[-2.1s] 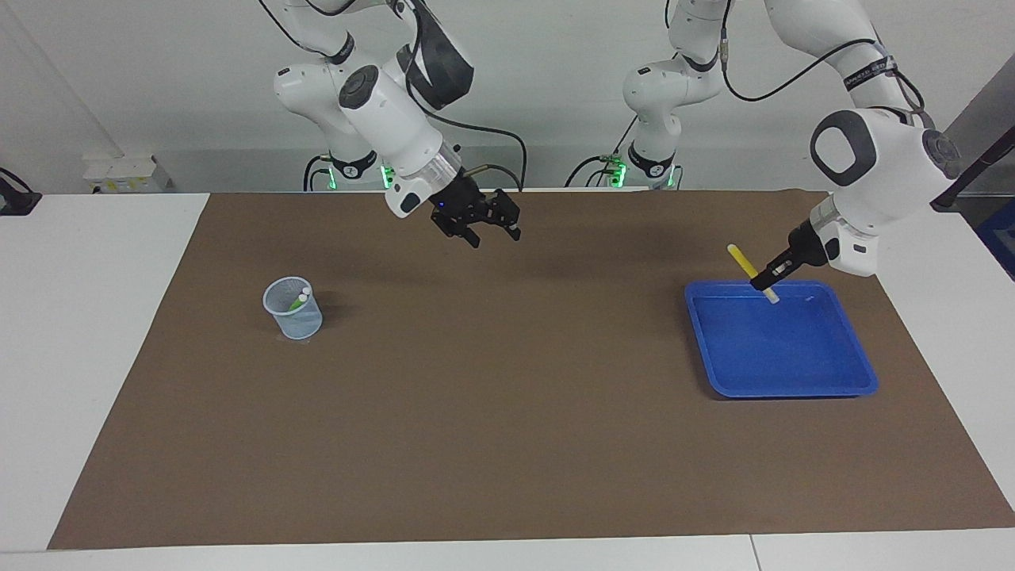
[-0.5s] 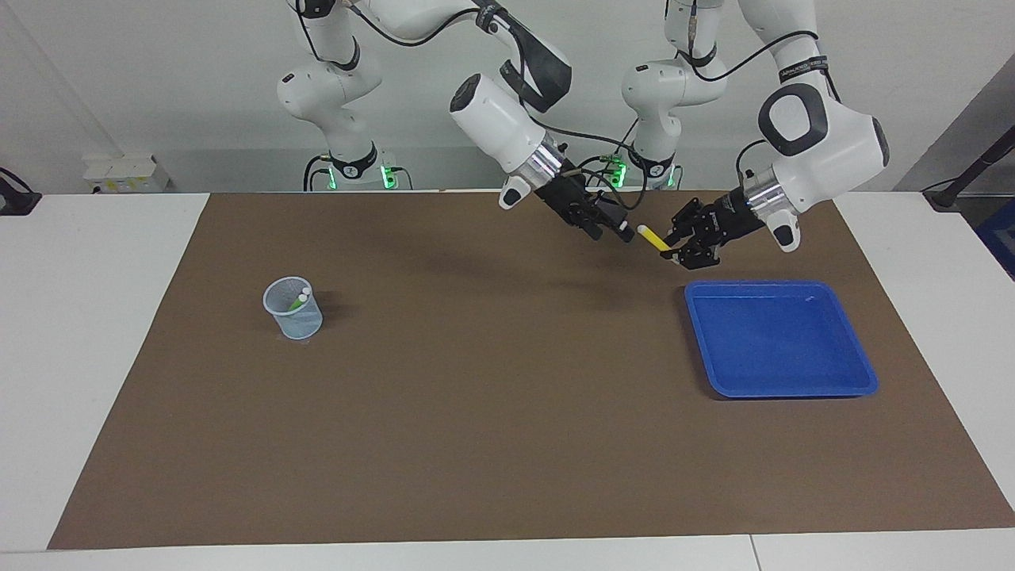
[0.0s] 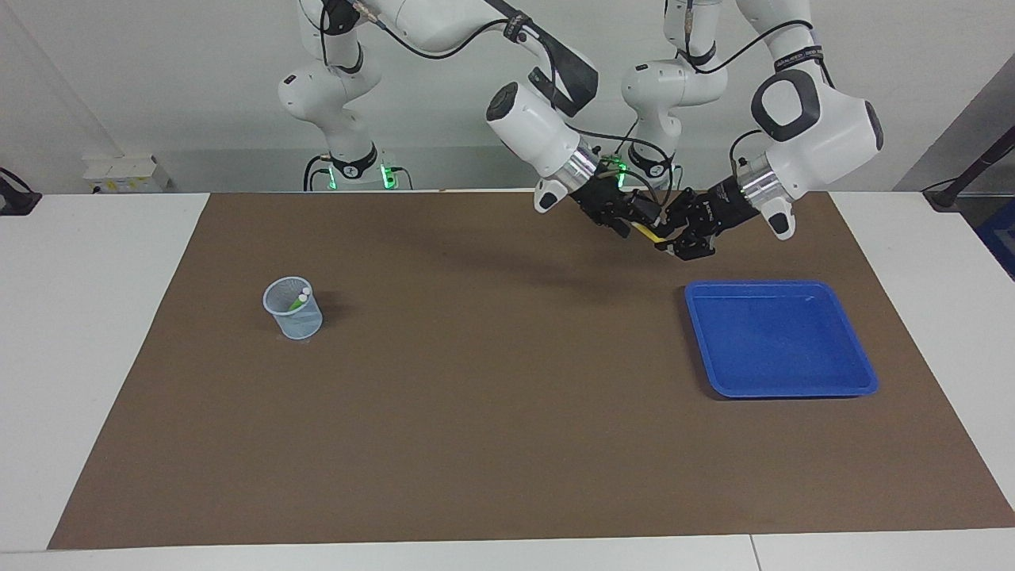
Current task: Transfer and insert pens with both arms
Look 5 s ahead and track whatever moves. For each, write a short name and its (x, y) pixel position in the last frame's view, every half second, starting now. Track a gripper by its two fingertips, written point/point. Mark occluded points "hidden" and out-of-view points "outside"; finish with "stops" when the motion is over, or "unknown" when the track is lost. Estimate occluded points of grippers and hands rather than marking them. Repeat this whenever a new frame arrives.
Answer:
yellow pen: (653, 238) (649, 239) (649, 238) (649, 237) (649, 236) (649, 235) (649, 235) (638, 235) (573, 238) (483, 241) (354, 255)
robot's left gripper: (657, 251)/(655, 241) (658, 249)/(656, 241) (659, 246)/(657, 239) (659, 245)/(657, 238) (659, 245)/(657, 238) (657, 244)/(655, 237) (656, 244)/(654, 237) (656, 245)/(653, 237) (653, 250)/(646, 223) (654, 248)/(652, 216) (655, 238)/(675, 219)
robot's right gripper: (630, 236)/(663, 235) (631, 236)/(663, 235) (623, 244)/(654, 243) (624, 239)/(655, 238) (627, 231)/(651, 230) (625, 236)/(647, 234) (634, 235)/(642, 234) (633, 236)/(642, 235) (579, 250)/(588, 250) (472, 236)/(482, 234) (340, 260)/(349, 254)

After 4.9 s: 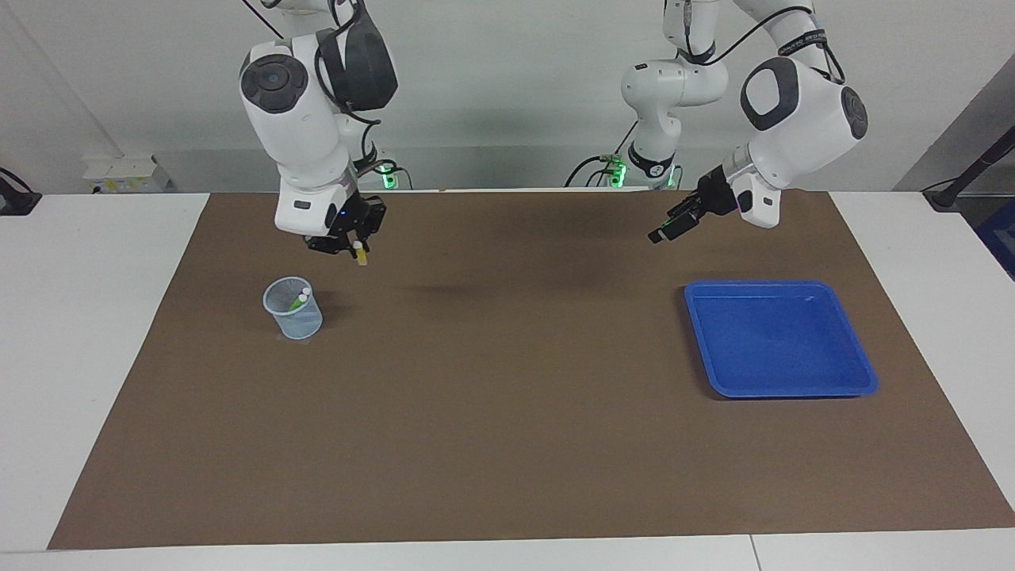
yellow pen: (360, 251) (317, 283) (290, 304) stops
robot's left gripper: (654, 239)/(670, 218) (669, 234)/(702, 226) (701, 230)/(743, 228) (735, 215)/(782, 214) (751, 205)/(801, 203) (750, 206)/(801, 205) (754, 214)/(805, 213) (779, 211)/(834, 210) stops
robot's right gripper: (355, 255)/(365, 250) (302, 284)/(309, 276) (282, 299)/(287, 291) (289, 297)/(295, 290) (294, 309)/(306, 295) (278, 300)/(308, 265) (261, 243)/(305, 216) (267, 230)/(318, 212) (273, 232)/(326, 218) stops

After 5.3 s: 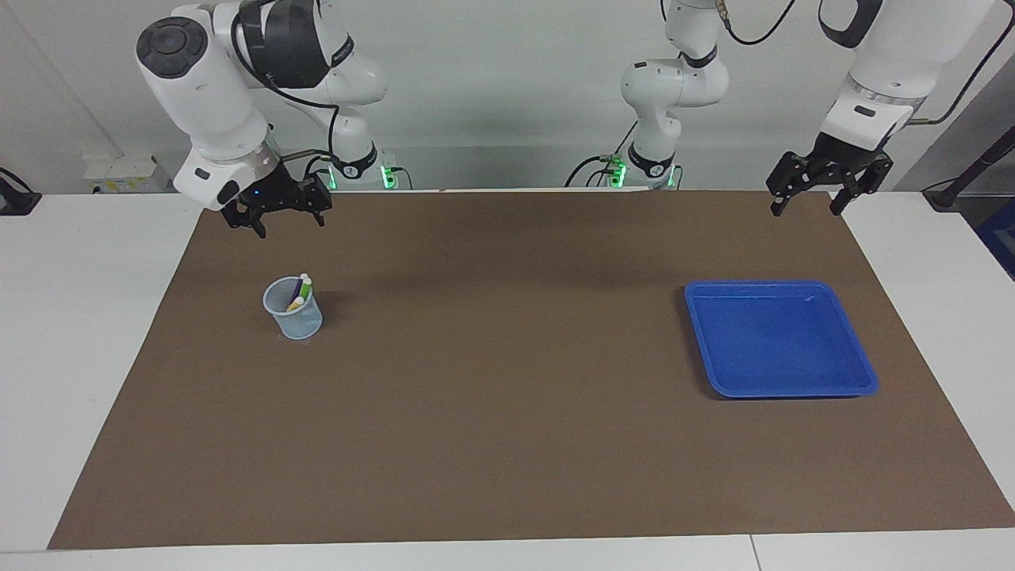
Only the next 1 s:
robot's right gripper: (265, 234)/(319, 223) (254, 234)/(308, 225) (228, 230)/(284, 223)

